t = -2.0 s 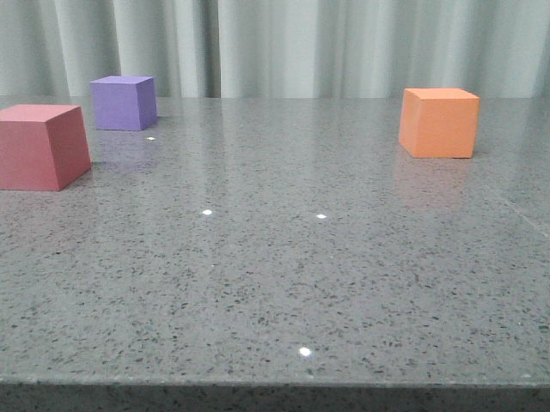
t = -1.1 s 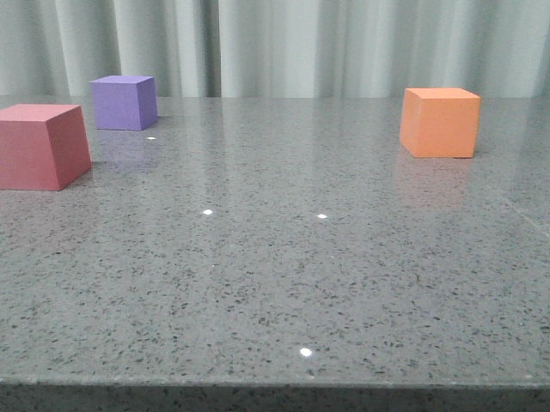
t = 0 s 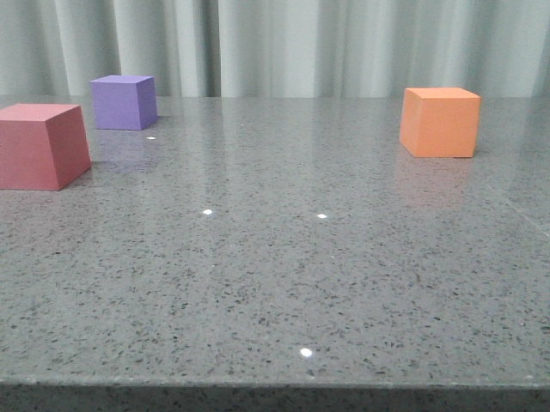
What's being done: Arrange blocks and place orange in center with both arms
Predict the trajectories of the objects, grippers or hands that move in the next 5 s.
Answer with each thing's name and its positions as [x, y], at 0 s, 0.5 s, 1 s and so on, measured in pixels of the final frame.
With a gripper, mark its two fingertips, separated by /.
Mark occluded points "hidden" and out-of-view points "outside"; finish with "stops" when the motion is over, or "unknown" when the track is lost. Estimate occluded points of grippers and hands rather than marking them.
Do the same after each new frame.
orange block: [439, 122] [439, 122] [439, 122] [439, 122] [441, 122] [401, 91] [329, 75] [276, 105] [259, 117] stops
robot's right gripper: outside outside [460, 11]/[528, 20] [427, 60]/[487, 65] [419, 101]/[476, 105] [408, 87]/[452, 90] [272, 60]/[317, 64] [242, 101]/[285, 103] [233, 95]/[291, 99] outside outside

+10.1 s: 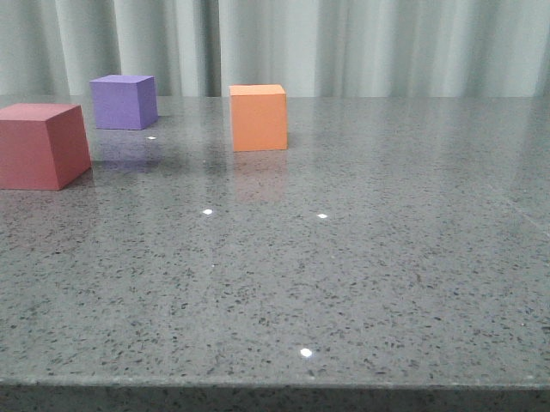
orange block: [259, 118] [259, 118] [259, 118] [258, 116] [255, 112] [252, 107] [251, 105] hidden [69, 19] [83, 75] [89, 103]
robot's left gripper: outside [219, 3]/outside [217, 19]/[282, 13] [225, 59]/[286, 55] [228, 91]/[288, 90] [236, 102]/[280, 102] [227, 35]/[267, 35] outside outside [65, 65]/[103, 64] [70, 89]/[107, 88]

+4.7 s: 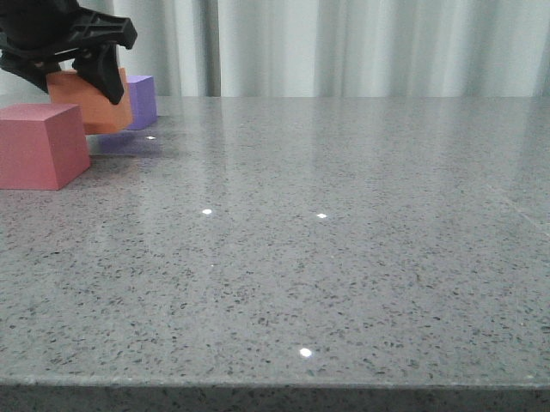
orange block: [90, 101] [88, 104] [89, 103] [91, 107] [94, 118] stops
robot's left gripper: [71, 85]/[108, 84] [69, 88]/[106, 87] [69, 88]/[106, 87] [73, 97]/[109, 97] [62, 103]/[121, 103] outside outside outside outside outside outside

